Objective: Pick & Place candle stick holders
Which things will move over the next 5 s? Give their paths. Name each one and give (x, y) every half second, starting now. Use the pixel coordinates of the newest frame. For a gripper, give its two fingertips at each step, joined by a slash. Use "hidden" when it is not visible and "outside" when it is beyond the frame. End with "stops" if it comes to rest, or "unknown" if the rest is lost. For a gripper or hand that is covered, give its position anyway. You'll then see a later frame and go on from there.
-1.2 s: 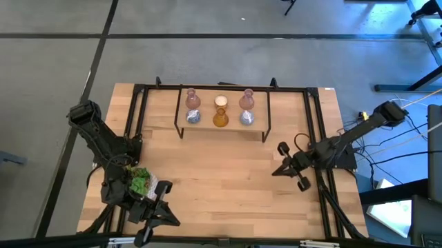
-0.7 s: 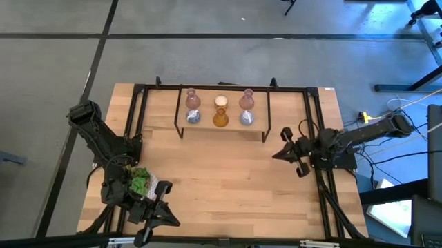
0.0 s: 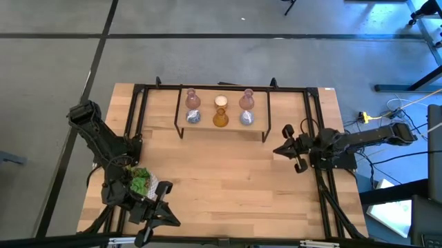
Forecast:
robot's left gripper: (179, 225)/(179, 225) (180, 226)/(180, 226) (181, 224)/(181, 224) (188, 201)/(188, 201) (188, 171)/(188, 171) (200, 147)/(200, 147) (181, 140)/(181, 140) (178, 145)/(178, 145) (167, 150)/(167, 150) (165, 152)/(165, 152) (173, 149)/(173, 149)

